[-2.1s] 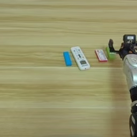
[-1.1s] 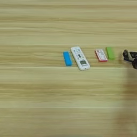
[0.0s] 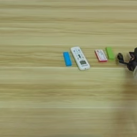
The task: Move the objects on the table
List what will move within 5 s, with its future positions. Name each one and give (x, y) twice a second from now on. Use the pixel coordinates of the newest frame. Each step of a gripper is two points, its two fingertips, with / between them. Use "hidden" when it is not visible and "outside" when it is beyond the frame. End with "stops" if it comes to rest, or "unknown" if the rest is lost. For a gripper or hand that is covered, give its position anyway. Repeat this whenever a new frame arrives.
small silver cube with black top: (133, 56) (131, 55) (129, 55) (128, 54) (123, 51) (111, 48) (106, 50) (105, 51) stops
black robot gripper: (119, 54)/(136, 53) (122, 55)/(135, 54) (124, 55)/(134, 54) (123, 55)/(133, 54) (118, 52)/(128, 51) (106, 49)/(115, 47) (101, 51)/(111, 49) (100, 53)/(110, 50) (97, 52)/(112, 49) (95, 52)/(113, 48) (95, 52)/(113, 48)

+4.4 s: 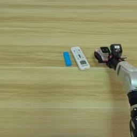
black robot gripper: (95, 52)/(113, 48) (95, 52)/(113, 48) (95, 49)/(114, 46) (96, 46)/(115, 43) (89, 53)/(108, 49) (82, 60)/(100, 54) (77, 65)/(95, 58) (76, 65)/(93, 58) (75, 65)/(91, 58) (76, 66)/(90, 59) (76, 66)/(88, 61)

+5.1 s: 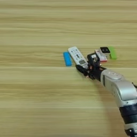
white remote control: (79, 58) (82, 55) (89, 48) (101, 42) (121, 41) (127, 44) (125, 49) (123, 52) (121, 53) stops
green rectangular block: (113, 53) (113, 53) (113, 53) hidden (113, 53) (112, 53) (112, 53) (111, 52) (111, 52) (110, 52) (109, 52)
black robot gripper: (77, 66)/(88, 61) (80, 62)/(91, 58) (85, 55)/(97, 51) (95, 48)/(109, 47) (113, 47)/(127, 47) (120, 49)/(133, 49) (118, 53)/(131, 53) (117, 57)/(129, 56) (115, 57)/(127, 56) (113, 56)/(129, 55) (114, 55)/(131, 53)

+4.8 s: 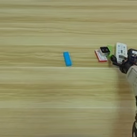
black robot gripper: (112, 56)/(130, 54) (116, 54)/(134, 53) (117, 49)/(135, 49) (114, 43)/(133, 43) (107, 45)/(126, 45) (101, 48)/(119, 46) (96, 51)/(114, 48) (95, 51)/(114, 48) (96, 52)/(113, 48) (98, 52)/(110, 49) (99, 52)/(109, 50)

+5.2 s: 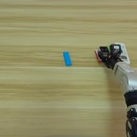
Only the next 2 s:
small silver cube with black top: (104, 51) (103, 50) (102, 49) (95, 53) (88, 56)
black robot gripper: (99, 52)/(109, 50) (98, 51)/(108, 49) (97, 50)/(107, 48) (91, 54)/(100, 51) (84, 58)/(93, 54)

